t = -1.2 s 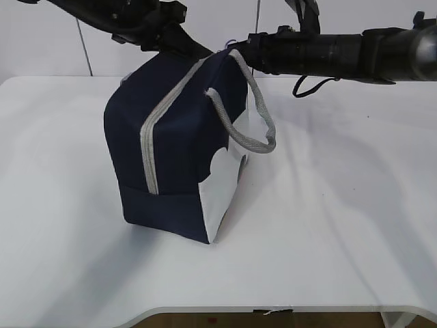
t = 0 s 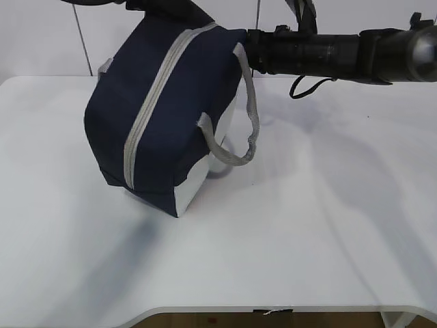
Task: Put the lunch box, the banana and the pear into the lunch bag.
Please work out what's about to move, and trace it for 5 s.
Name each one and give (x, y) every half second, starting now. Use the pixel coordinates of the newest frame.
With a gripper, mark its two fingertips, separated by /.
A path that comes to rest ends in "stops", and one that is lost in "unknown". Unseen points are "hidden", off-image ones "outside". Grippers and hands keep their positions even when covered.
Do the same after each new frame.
robot's left gripper: (193, 9)/(194, 9) (192, 6)/(193, 6) (194, 5)/(195, 5) (202, 24)/(203, 23) (188, 23)/(211, 21) outside outside outside outside stops
robot's right gripper: (231, 53)/(231, 53) (227, 51)/(229, 52) (220, 9)/(234, 14) outside (264, 14)/(282, 11) (306, 19)/(330, 18) outside (406, 89)/outside outside outside outside

